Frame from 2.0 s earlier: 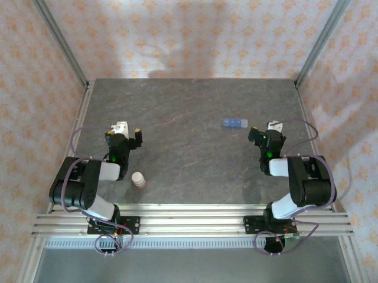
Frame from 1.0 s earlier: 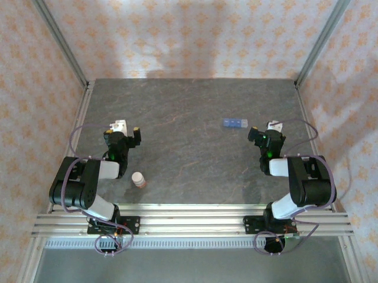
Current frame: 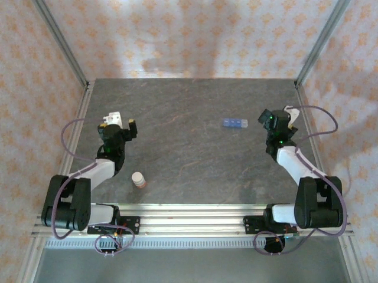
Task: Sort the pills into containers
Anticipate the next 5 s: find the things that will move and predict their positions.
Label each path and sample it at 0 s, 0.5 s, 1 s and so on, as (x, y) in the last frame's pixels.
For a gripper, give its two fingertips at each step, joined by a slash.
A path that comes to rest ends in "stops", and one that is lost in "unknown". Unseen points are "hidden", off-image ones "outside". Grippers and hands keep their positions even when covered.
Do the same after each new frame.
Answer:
blue pill organizer: (235, 123) (235, 123) (234, 124) (227, 128) (217, 137) (204, 151) (202, 154) (202, 156) stops
robot's left gripper: (107, 124)/(129, 121) (106, 100)/(128, 93) (137, 111)/(158, 107) (144, 115)/(164, 112) (148, 117)/(168, 114) (150, 120)/(170, 118) (153, 126)/(172, 122) (152, 129)/(171, 125) (153, 129)/(172, 126) (154, 131)/(173, 128) (155, 132)/(174, 129)
robot's right gripper: (270, 113)/(288, 125) (258, 100)/(272, 111) (245, 107)/(255, 115) (236, 119)/(243, 123) (221, 131)/(227, 134) (205, 150)/(216, 154) (202, 148)/(217, 150) (198, 149)/(212, 149) (196, 160)/(209, 160) (200, 157)/(214, 155) (198, 160)/(211, 158)

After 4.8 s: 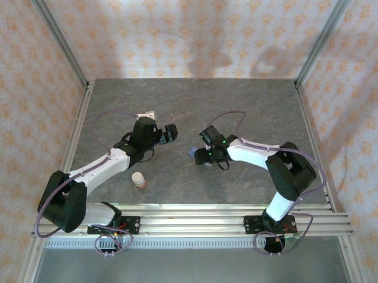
blue pill organizer: (201, 157) (199, 158) (197, 159) (196, 159) (197, 158) (197, 147) (196, 135) (194, 132) stops
robot's left gripper: (155, 132)/(174, 128) (155, 133)/(174, 129) (156, 134)/(174, 130) (157, 134)/(175, 130) (158, 135)/(176, 130) (165, 132)/(180, 125) (181, 123)/(191, 115) (185, 123)/(194, 114) (185, 124)/(195, 114) (186, 123)/(196, 114) (187, 125)/(198, 115)
robot's right gripper: (199, 159)/(213, 157) (194, 163)/(207, 161) (195, 162)/(207, 160) (194, 164)/(205, 161) (197, 163)/(204, 161) (196, 155)/(202, 153) (193, 142)/(200, 141) stops

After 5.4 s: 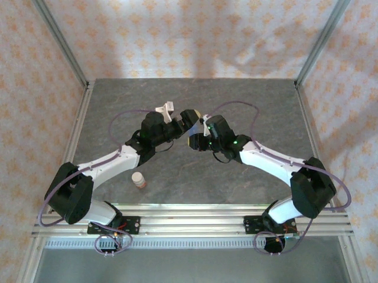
blue pill organizer: (194, 133) (194, 135) (194, 135) (194, 135) (195, 136) (195, 138) (195, 140) (196, 145) (198, 150) (200, 152) (207, 149)
robot's left gripper: (189, 124)/(199, 114) (185, 121)/(196, 111) (184, 129)/(196, 119) (186, 125)/(199, 115) (188, 125)/(200, 115) (194, 124)/(205, 114) (171, 119)/(184, 108) (164, 128)/(178, 118) (164, 128)/(178, 118) (165, 127)/(180, 118) (167, 127)/(182, 118)
robot's right gripper: (191, 141)/(197, 140) (191, 143)/(197, 142) (191, 143)/(197, 142) (191, 142)/(197, 142) (191, 143)/(197, 142) (191, 143)/(197, 143) (193, 148)/(199, 148) (198, 159)/(204, 157) (193, 163)/(205, 157) (204, 161)/(218, 156) (220, 155)/(235, 152)

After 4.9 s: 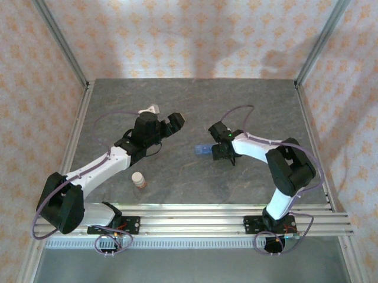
robot's left gripper: (167, 127)/(181, 118) (169, 123)/(187, 118) (174, 130)/(193, 135) (179, 137)/(197, 145) (180, 145)/(197, 154) (182, 145)/(198, 154) (179, 134)/(196, 142) (177, 132)/(194, 138) (177, 132)/(194, 138) (175, 118)/(194, 124) (150, 110)/(170, 112)
robot's right gripper: (219, 155)/(233, 152) (221, 146)/(237, 147) (213, 146)/(228, 148) (212, 146)/(226, 147) (211, 146)/(225, 147) (211, 146)/(225, 148) (211, 146)/(224, 147) (210, 145)/(223, 147) (210, 145)/(223, 147) (208, 139)/(222, 141) (195, 137)/(209, 138)

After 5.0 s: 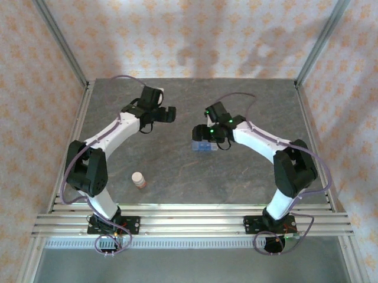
pill bottle with white cap: (139, 180) (139, 180) (139, 180) (144, 178) (149, 176) (171, 153) (205, 115) (209, 109) (206, 116) (201, 127) (200, 128)
robot's left gripper: (151, 111)/(171, 113) (123, 114)/(142, 108) (116, 116)/(134, 107) (115, 116)/(132, 107) (117, 116)/(134, 107) (127, 118)/(143, 110) (160, 114)/(175, 113) (185, 117)/(200, 128) (191, 122)/(205, 136) (195, 121)/(207, 135) (197, 121)/(206, 131)
robot's right gripper: (195, 137)/(210, 137) (156, 153)/(170, 148) (133, 178)/(146, 167) (134, 183)/(145, 172) (138, 180)/(145, 174) (170, 148)/(178, 144) (208, 111)/(216, 110) (208, 104)/(216, 104) (204, 113)/(211, 114) (199, 125)/(206, 126) (198, 126)/(205, 127)

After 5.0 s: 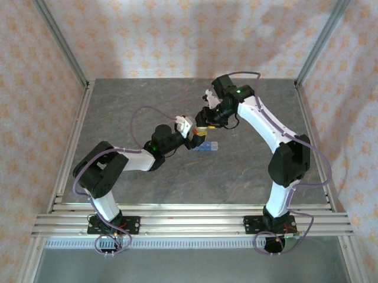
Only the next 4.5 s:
pill bottle with white cap: (200, 128) (200, 128) (200, 128) (196, 121) (197, 120) stops
robot's right gripper: (198, 126)/(205, 127) (197, 126)/(204, 126) (196, 123)/(210, 125) (210, 115)/(224, 120) (208, 102)/(219, 110) (201, 104)/(211, 111) (199, 109)/(207, 115) (199, 112)/(206, 116) (199, 108)/(209, 114) (199, 107)/(208, 114)

